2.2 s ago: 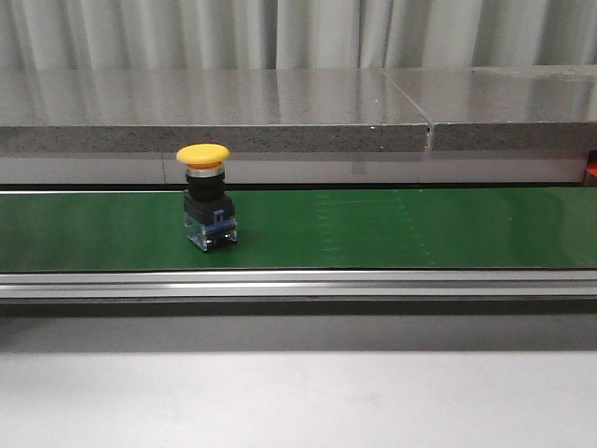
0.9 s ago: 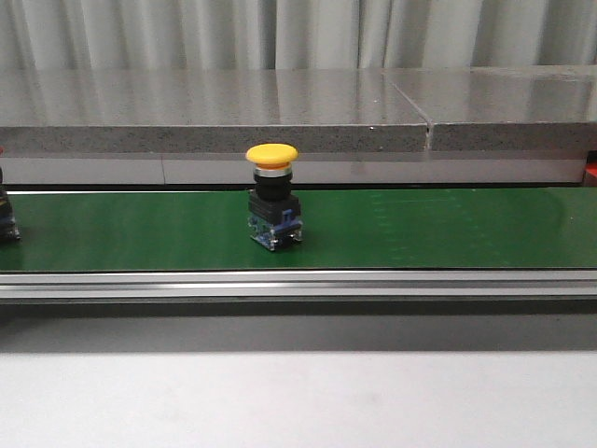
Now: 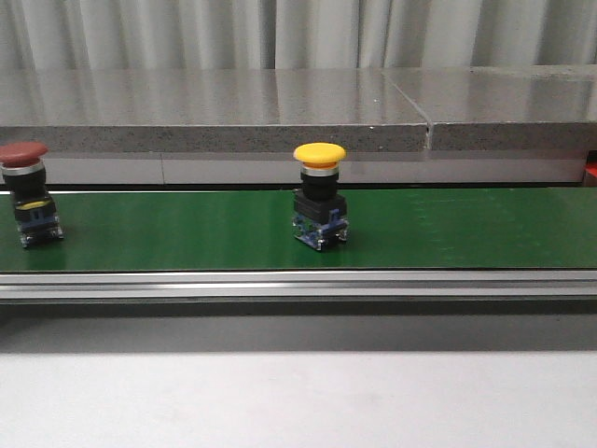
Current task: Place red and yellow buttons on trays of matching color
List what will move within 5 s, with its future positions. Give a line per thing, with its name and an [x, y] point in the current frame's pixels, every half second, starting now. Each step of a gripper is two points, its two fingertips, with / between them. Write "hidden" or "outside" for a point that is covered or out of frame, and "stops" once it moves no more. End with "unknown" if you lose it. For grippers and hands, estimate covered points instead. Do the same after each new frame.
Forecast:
yellow push button: [320, 196] [347, 196] [373, 195] [397, 195] [393, 191] hidden hidden hidden hidden hidden hidden
red push button: [30, 194] [55, 193] [79, 193] [104, 193] [129, 193] [156, 193] [182, 192] [211, 192] [237, 192] [263, 192] [289, 192]
robot's right gripper: outside [540, 41]/outside [424, 86]/[487, 90] [383, 180]/[438, 176] [393, 166]/[428, 166] [510, 85]/[555, 88] outside outside stops

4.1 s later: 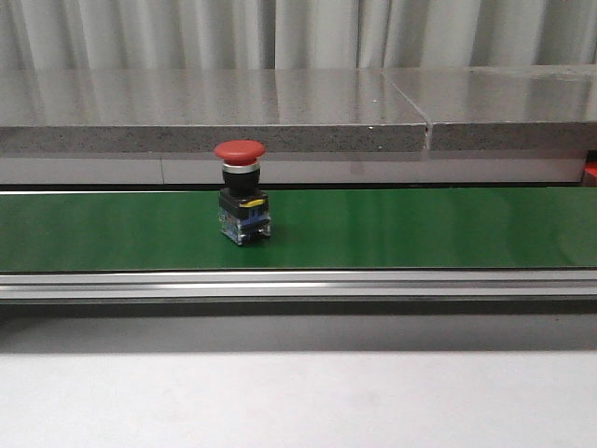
red push button: [243, 192] [268, 192] [294, 192] [320, 191] [346, 191] [371, 191] [399, 190] [428, 190] [458, 189] [481, 180] hidden
robot's right gripper: outside outside outside outside outside outside outside [572, 109]/outside [494, 153]/[535, 153] [476, 164]/[505, 162] [568, 111]/outside

